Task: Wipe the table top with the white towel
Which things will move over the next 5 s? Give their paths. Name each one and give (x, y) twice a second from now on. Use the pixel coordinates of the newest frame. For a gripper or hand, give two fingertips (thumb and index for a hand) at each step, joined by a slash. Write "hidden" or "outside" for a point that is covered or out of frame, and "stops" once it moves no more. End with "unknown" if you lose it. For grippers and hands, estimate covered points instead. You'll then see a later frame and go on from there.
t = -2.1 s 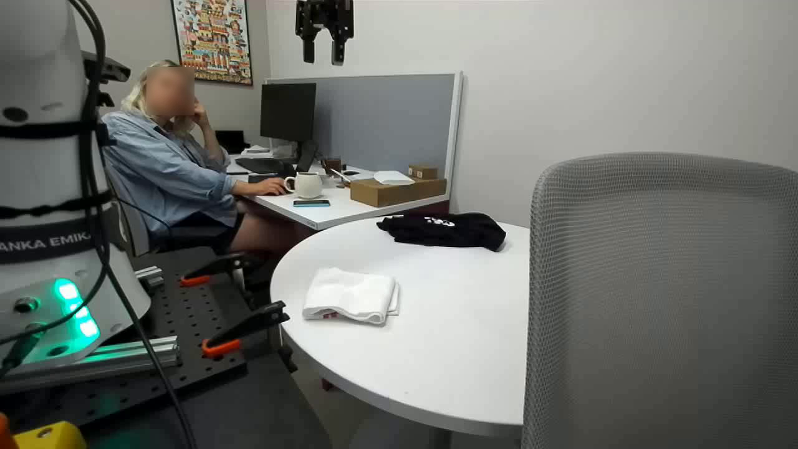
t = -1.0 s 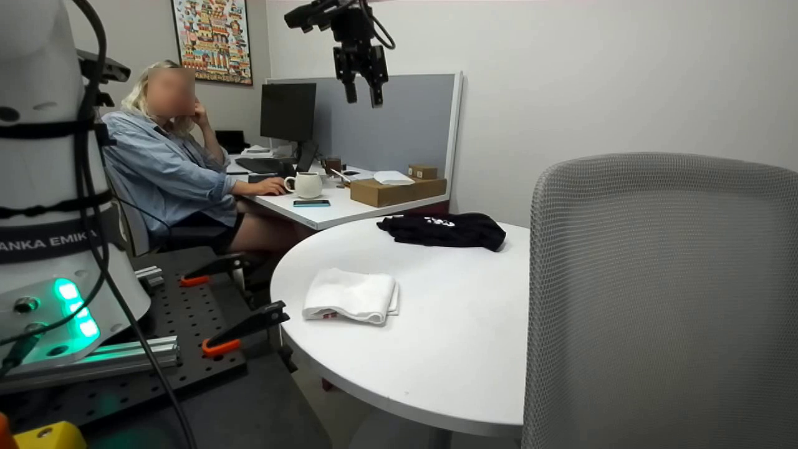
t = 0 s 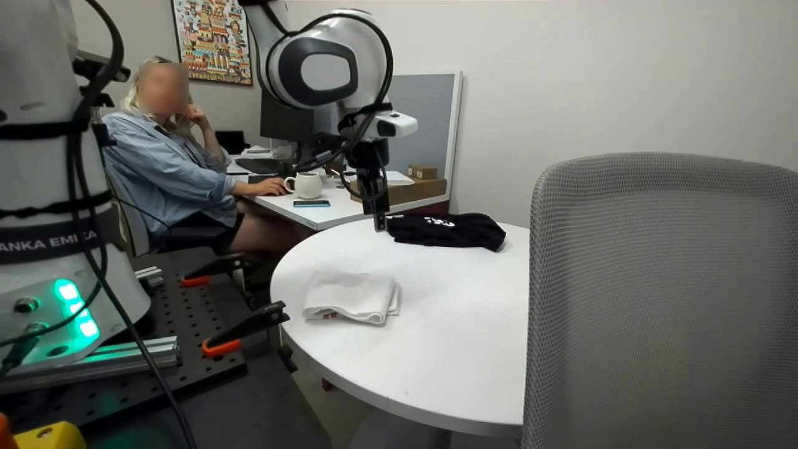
white towel: (350, 296) (350, 296) (351, 297) (352, 297) (355, 292) (370, 282) (407, 278) (453, 300) (430, 306) (385, 282) (410, 262)
human hand on the right: (185, 116)/(186, 105) (174, 118)/(174, 109) (172, 123)/(167, 114) (173, 127)/(165, 117) stops
gripper: (382, 230)/(370, 215) (368, 272)/(359, 253) (352, 292)/(344, 273) (351, 298)/(346, 286) (350, 290)/(349, 287) (360, 276)/(359, 274) (398, 271)/(396, 269) (452, 298)/(450, 295) (416, 303)/(415, 299) (373, 277)/(371, 274) (397, 258)/(395, 255)

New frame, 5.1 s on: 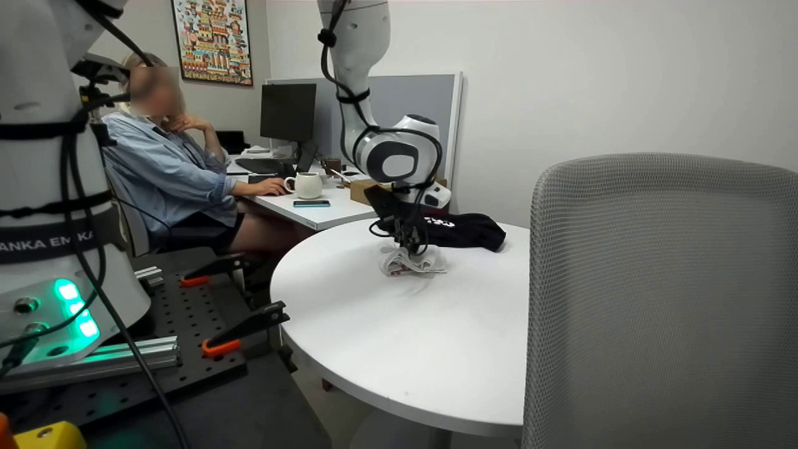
white towel: (413, 259) (461, 291) (448, 319) (380, 302) (371, 263) (426, 271) (472, 292) (430, 299) (362, 285) (389, 272) (424, 280)
human hand on the right: (173, 130)/(165, 120) (173, 130)/(165, 120) (173, 129)/(164, 119) (172, 128)/(163, 117) (172, 128)/(162, 117) (176, 130)/(167, 122) (184, 131)/(177, 125) (195, 130)/(189, 126) (195, 120)/(199, 114) (190, 114)/(194, 103) (187, 114)/(188, 101)
gripper: (404, 258)/(402, 255) (459, 284)/(457, 281) (448, 321)/(446, 318) (371, 299)/(370, 296) (358, 258)/(356, 256) (419, 259)/(417, 257) (472, 290)/(470, 287) (419, 296)/(417, 294) (354, 282)/(352, 279) (371, 264)/(368, 262) (428, 270)/(426, 268)

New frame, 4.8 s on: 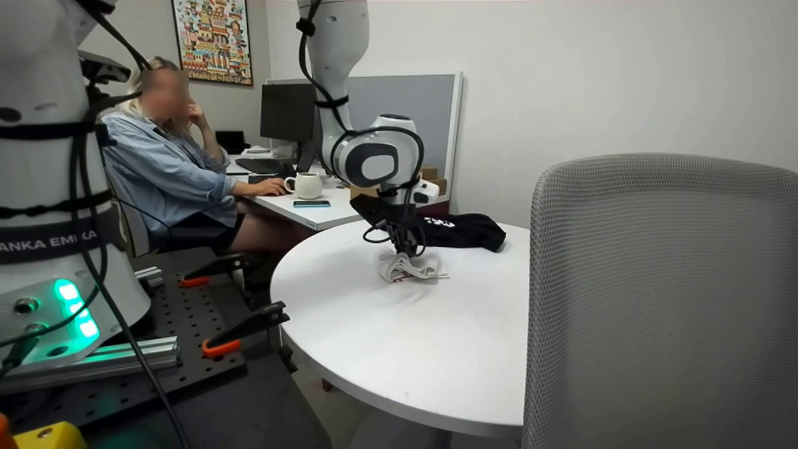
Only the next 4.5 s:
white towel: (409, 266) (446, 301) (415, 314) (348, 288) (387, 271) (446, 276) (462, 296) (399, 285) (370, 277) (368, 275)
gripper: (404, 263)/(402, 261) (458, 293)/(456, 290) (413, 315)/(412, 312) (342, 284)/(341, 281) (370, 261)/(368, 259) (436, 268)/(436, 266) (470, 297)/(469, 293) (387, 283)/(386, 280) (359, 273)/(351, 260) (381, 263)/(366, 243)

